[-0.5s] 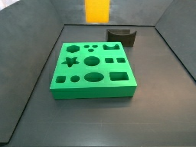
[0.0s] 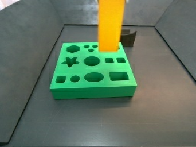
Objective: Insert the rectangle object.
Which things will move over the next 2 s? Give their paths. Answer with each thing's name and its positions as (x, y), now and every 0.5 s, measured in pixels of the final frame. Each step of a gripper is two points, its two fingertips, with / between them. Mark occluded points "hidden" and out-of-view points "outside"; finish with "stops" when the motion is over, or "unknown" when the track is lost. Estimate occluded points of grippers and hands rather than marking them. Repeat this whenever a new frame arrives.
orange rectangular block: (111, 24) (116, 36) (122, 48) (124, 51) (124, 61)
robot gripper: (97, 3)/(127, 3) (103, 22)/(132, 21) (110, 40)/(137, 39) (112, 47)/(138, 45) (112, 60)/(137, 59)

